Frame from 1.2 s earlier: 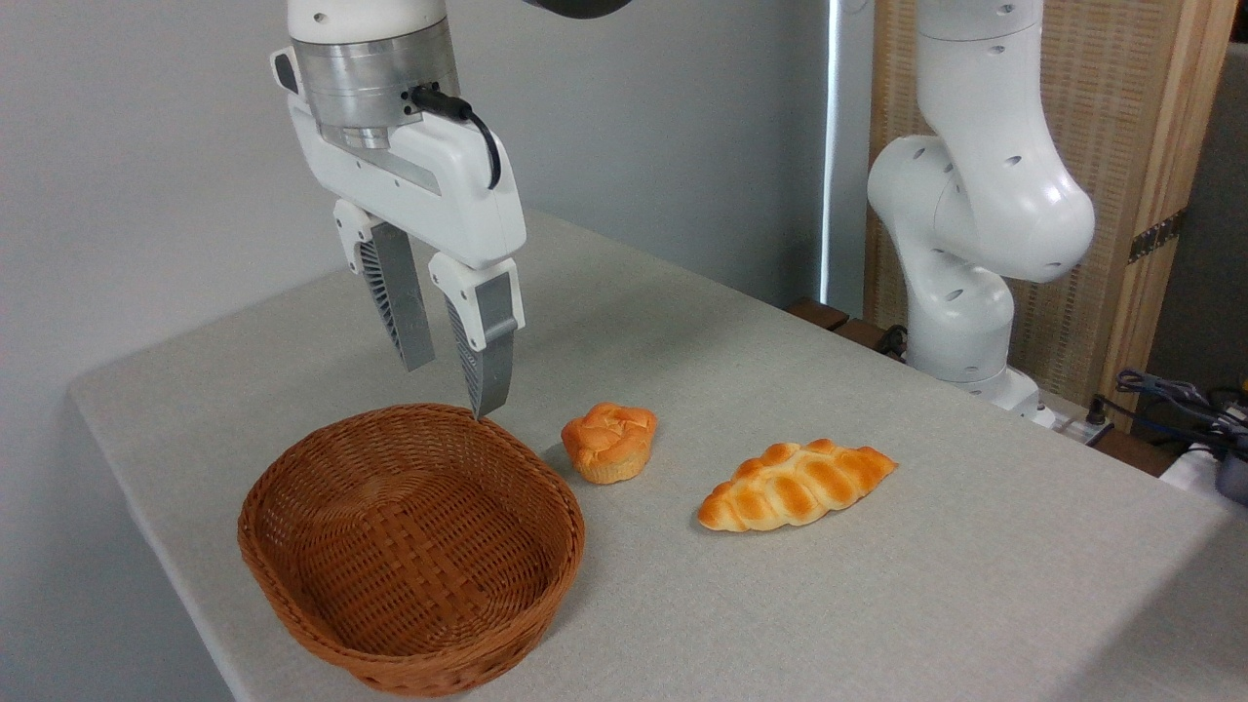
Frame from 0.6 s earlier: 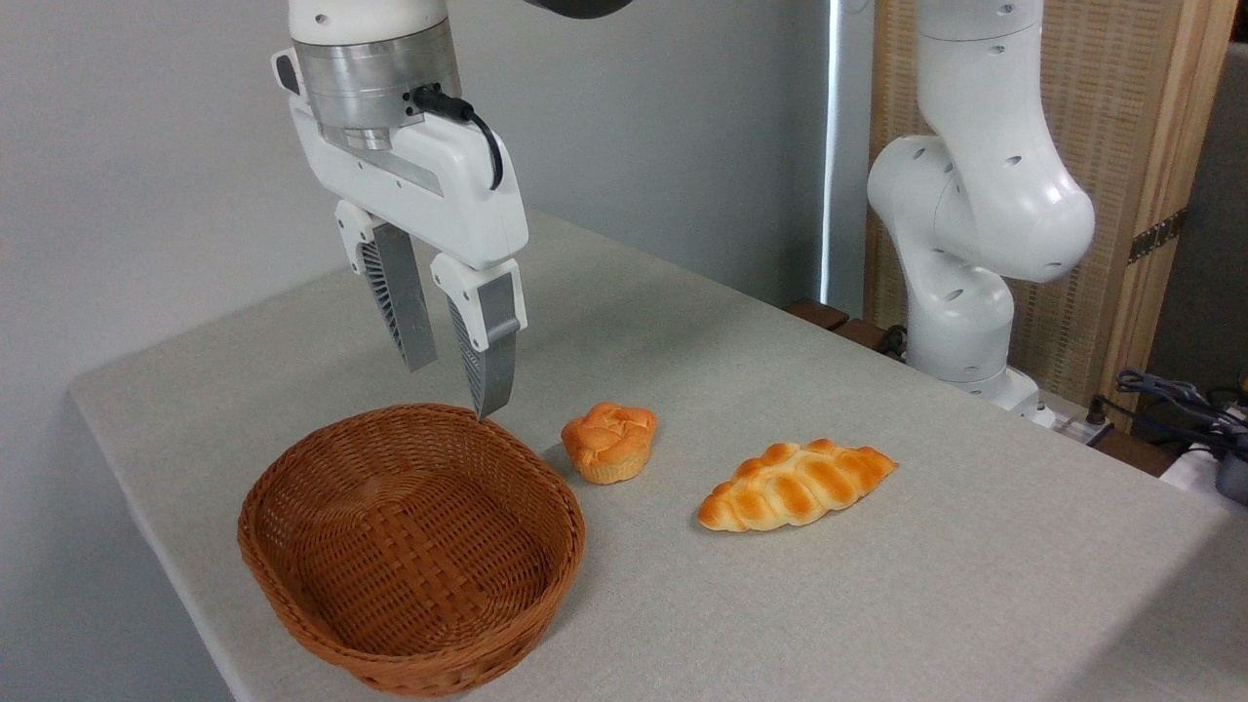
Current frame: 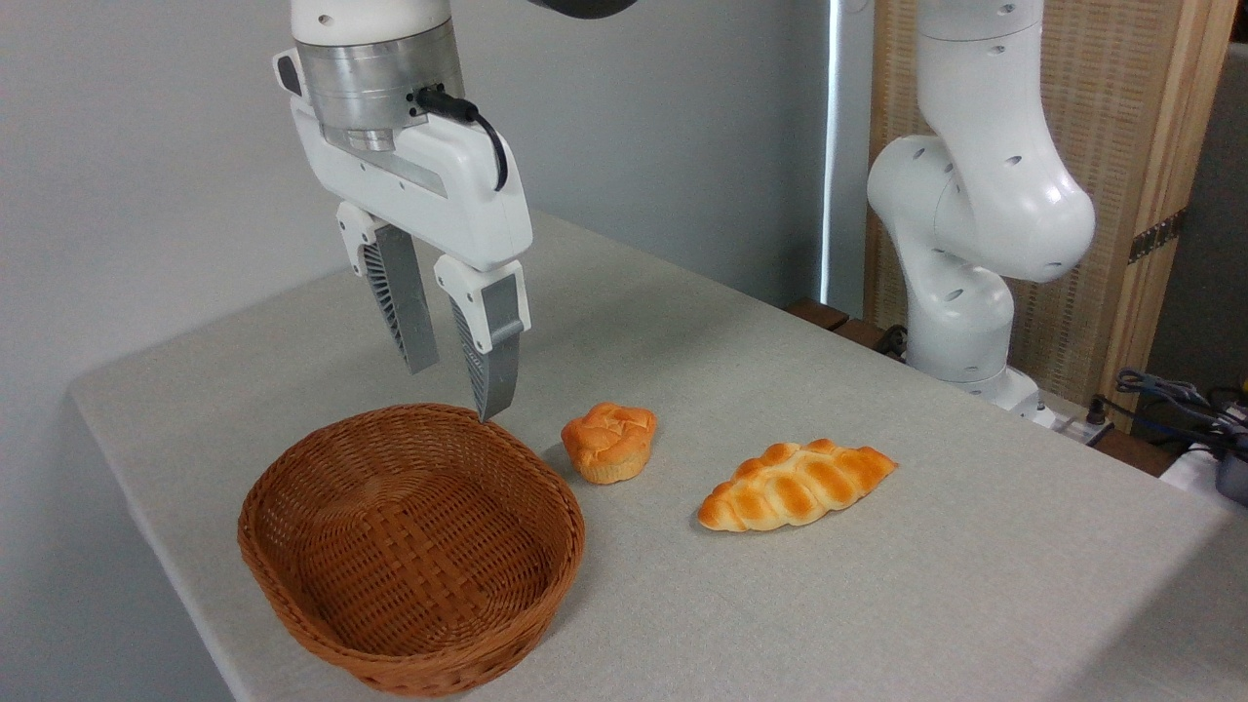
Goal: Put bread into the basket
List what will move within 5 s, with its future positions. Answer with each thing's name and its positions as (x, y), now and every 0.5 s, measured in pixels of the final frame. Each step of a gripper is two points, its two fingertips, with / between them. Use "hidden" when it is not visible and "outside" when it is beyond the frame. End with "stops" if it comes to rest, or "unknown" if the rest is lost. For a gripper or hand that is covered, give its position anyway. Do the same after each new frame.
small round bread muffin: (608, 443) (608, 443) (608, 443) (608, 443) (610, 444) (615, 441) (620, 439) (584, 441) (489, 431) (404, 433) (386, 486)
robot gripper: (425, 367)/(495, 413) (467, 368)/(536, 415) (520, 380)/(575, 428) (558, 393)/(604, 444) (578, 407)/(617, 456) (592, 417)/(629, 464) (603, 424)/(637, 465) (568, 426)/(597, 456) (472, 412)/(503, 447) (387, 411)/(419, 450) (370, 425)/(402, 476)

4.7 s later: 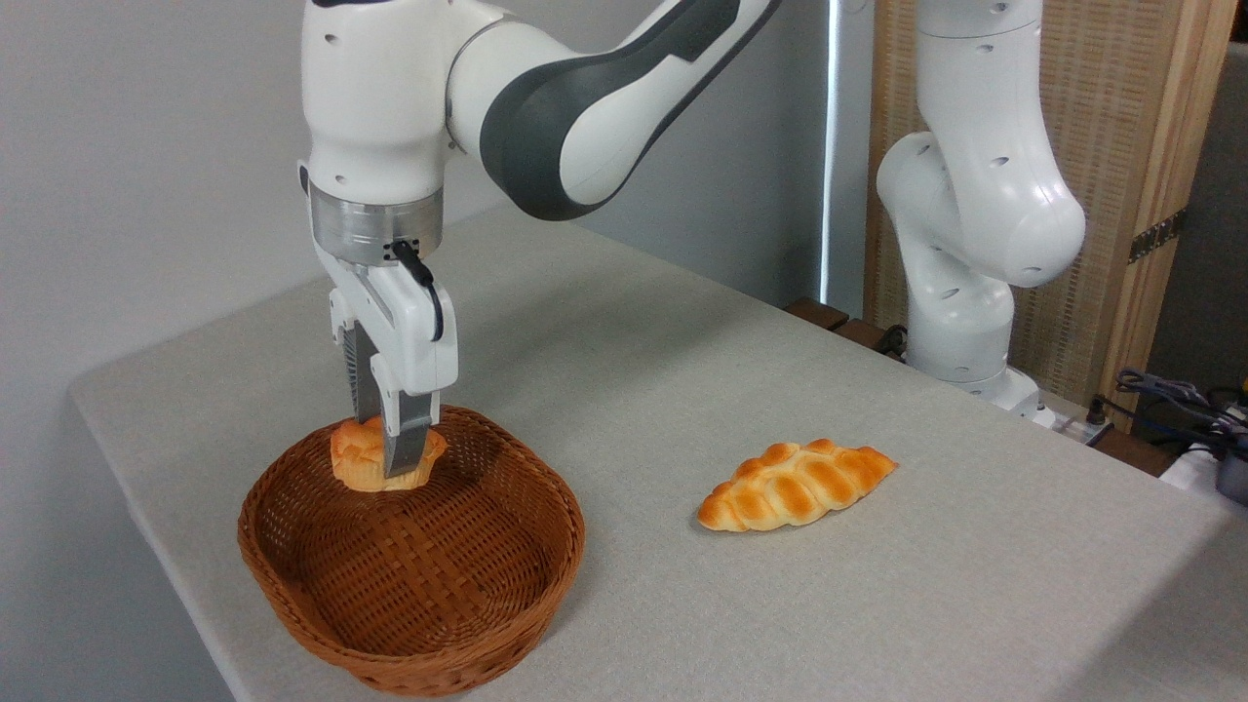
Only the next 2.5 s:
small round bread muffin: (386, 452) (386, 508) (392, 534) stops
robot gripper: (371, 429)/(400, 474) (369, 422)/(404, 478) (381, 402)/(426, 463) (464, 353)/(528, 408) (471, 319)/(542, 362) (474, 310)/(542, 351)

